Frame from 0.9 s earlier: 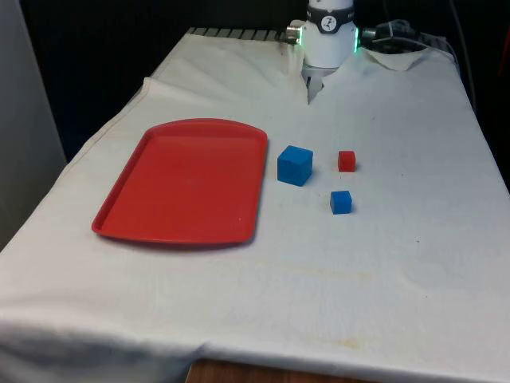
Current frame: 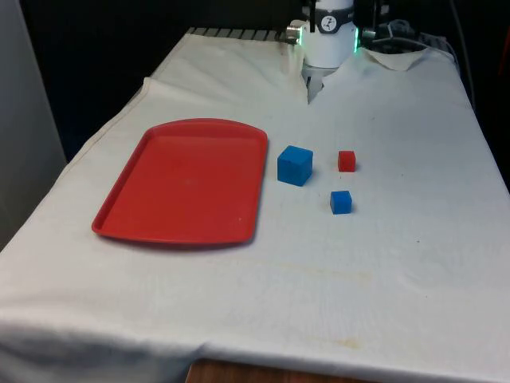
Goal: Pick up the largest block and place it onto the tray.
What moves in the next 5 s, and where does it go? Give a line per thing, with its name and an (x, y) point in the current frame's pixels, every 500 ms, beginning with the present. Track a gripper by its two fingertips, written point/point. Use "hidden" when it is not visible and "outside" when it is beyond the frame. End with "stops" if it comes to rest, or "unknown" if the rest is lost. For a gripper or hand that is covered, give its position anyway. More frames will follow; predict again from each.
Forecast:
large blue block: (295, 165) (295, 165) (295, 165) (295, 165) (295, 165) (295, 165) (295, 165) (295, 165) (294, 163) (293, 158) (291, 152)
black two-finger gripper: (312, 32)/(375, 31) (304, 59)/(366, 61) (291, 84)/(349, 88) (281, 104)/(336, 110) (278, 119)/(331, 126) (274, 135)/(326, 143) (273, 147)/(324, 155) (271, 155)/(321, 164) (269, 157)/(316, 165) (271, 155)/(312, 163) (273, 154)/(308, 160)

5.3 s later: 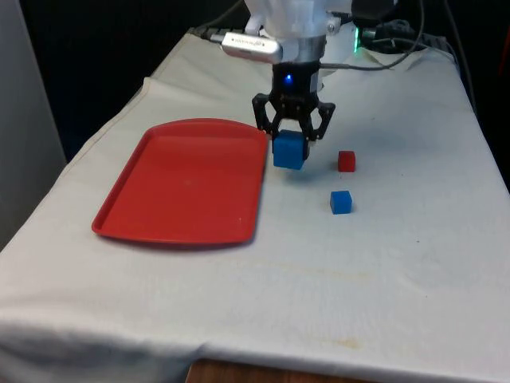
large blue block: (290, 149) (290, 127) (273, 118) (243, 124) (218, 128) (199, 140) (192, 158) (189, 167) stops
black two-finger gripper: (274, 153)/(305, 159) (273, 131)/(306, 136) (257, 123)/(290, 127) (226, 129)/(259, 134) (201, 133)/(234, 140) (183, 144)/(214, 151) (178, 160)/(207, 168) (175, 167)/(204, 175) (169, 164)/(209, 174) (163, 153)/(210, 164) (159, 140)/(206, 151)

